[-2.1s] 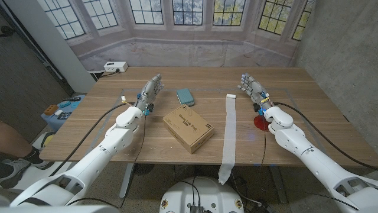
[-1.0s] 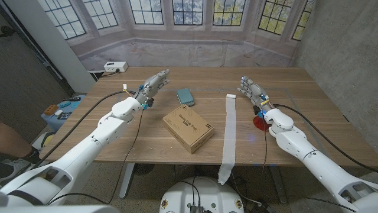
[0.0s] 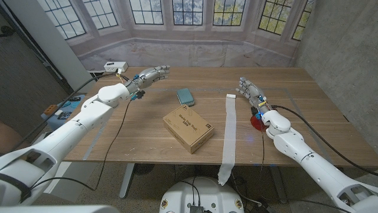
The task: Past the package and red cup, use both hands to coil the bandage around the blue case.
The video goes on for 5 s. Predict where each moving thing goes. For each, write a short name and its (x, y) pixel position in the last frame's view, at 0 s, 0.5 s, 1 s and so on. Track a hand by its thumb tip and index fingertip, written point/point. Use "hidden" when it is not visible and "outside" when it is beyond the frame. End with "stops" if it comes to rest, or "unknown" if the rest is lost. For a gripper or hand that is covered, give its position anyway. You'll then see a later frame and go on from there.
left robot hand: (167, 77)/(169, 67) (168, 77)/(174, 68) (170, 79)/(177, 72) (171, 81)/(180, 73) (172, 82)/(183, 74) (171, 85)/(184, 76) (169, 87)/(185, 77) (169, 87)/(187, 76) stops
right robot hand: (236, 89)/(241, 78) (238, 89)/(243, 78) (238, 89)/(243, 78) (238, 88)/(243, 77) (239, 89)/(244, 77) (239, 89)/(244, 77) (239, 88)/(245, 77) (241, 87)/(246, 76) stops

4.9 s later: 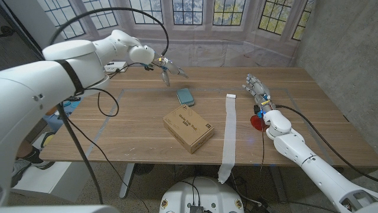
left robot hand: (169, 86)/(188, 78) (171, 87)/(190, 79) (173, 89)/(192, 82) (174, 91)/(192, 85) (174, 91)/(192, 85) (175, 92)/(192, 86) (175, 94)/(192, 89) (174, 95)/(191, 90) (174, 95)/(190, 90) (175, 96)/(190, 91) (176, 97)/(191, 92)
right robot hand: (243, 86)/(248, 75) (244, 87)/(249, 76) (244, 88)/(249, 77) (245, 89)/(251, 78) (246, 89)/(252, 78) (247, 90)/(253, 79) (246, 90)/(252, 79) stops

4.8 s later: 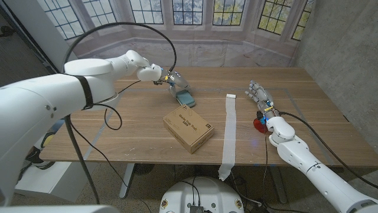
blue case: (185, 99) (186, 100) (187, 101) (185, 100) (182, 100) (180, 101) (179, 100) (176, 99) (175, 96) (175, 94) (177, 93)
left robot hand: (175, 96)/(191, 92) (177, 98)/(191, 93) (177, 99)/(192, 93) (175, 99)/(190, 93) (172, 99)/(187, 92) (170, 99)/(185, 92) (169, 99)/(184, 92) (166, 97)/(182, 90) (164, 95)/(179, 88) (164, 93)/(179, 86) (165, 93)/(181, 85)
right robot hand: (246, 92)/(251, 82) (246, 93)/(251, 82) (246, 93)/(251, 82) (243, 92)/(248, 82) (240, 91)/(245, 79) (238, 89)/(243, 78) (236, 86)/(240, 75) (234, 85)/(237, 73) (232, 86)/(234, 74) (231, 87)/(230, 76) (231, 88)/(226, 79)

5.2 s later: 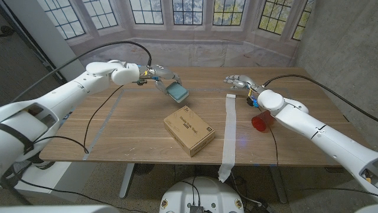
right robot hand: (230, 88)/(224, 81) (227, 85)/(224, 80) (226, 86)/(224, 82) (226, 88)/(225, 84) (228, 89)/(226, 87) (229, 91)/(227, 89) (230, 93)/(229, 90) (231, 95)/(231, 92) stops

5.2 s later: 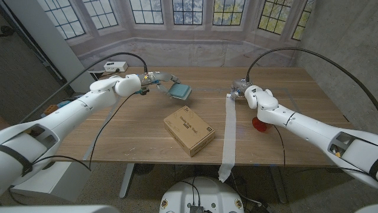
blue case: (180, 92) (180, 92) (181, 93) (181, 92) (183, 91) (185, 90) (188, 87) (191, 85) (194, 83) (197, 83) (199, 85)
white bandage: (230, 137) (230, 137) (229, 137) (229, 136) (228, 135) (226, 133) (225, 131) (223, 129) (221, 127) stops
left robot hand: (168, 93)/(180, 83) (168, 94)/(180, 84) (169, 94)/(181, 84) (170, 94)/(181, 84) (172, 94)/(182, 83) (173, 92)/(183, 82) (176, 90)/(186, 79) (180, 88)/(189, 77) (183, 88)/(191, 76) (186, 89)/(194, 76) (189, 90)/(196, 78)
right robot hand: (232, 98)/(232, 93) (232, 97)/(232, 93) (232, 96)/(232, 92) (231, 94)/(231, 90) (228, 91)/(228, 87) (224, 88)/(225, 84) (220, 85)/(221, 80) (217, 82)/(219, 78) (214, 79)/(216, 75) (212, 77)/(214, 72) (211, 75)/(212, 70)

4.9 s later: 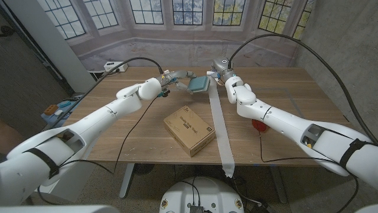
blue case: (199, 85) (200, 86) (202, 86) (204, 87) (205, 87) (205, 88) (206, 89) (207, 89) (208, 90) stops
white bandage: (220, 125) (220, 123) (219, 122) (219, 121) (218, 120) (217, 118) (216, 116) (215, 114) (214, 113) stops
left robot hand: (188, 90)/(196, 78) (190, 91)/(197, 79) (192, 91)/(199, 79) (194, 91)/(200, 79) (194, 91)/(201, 80) (195, 92)/(201, 81) (196, 93)/(202, 82) (197, 94)/(203, 82) (198, 94)/(204, 83) stops
right robot hand: (211, 75)/(212, 70) (210, 73)/(211, 69) (208, 72)/(209, 67) (207, 71)/(209, 66) (207, 69)/(209, 64) (207, 66)/(208, 61) (206, 64)/(208, 59) (206, 61)/(208, 56) (206, 59)/(207, 54) stops

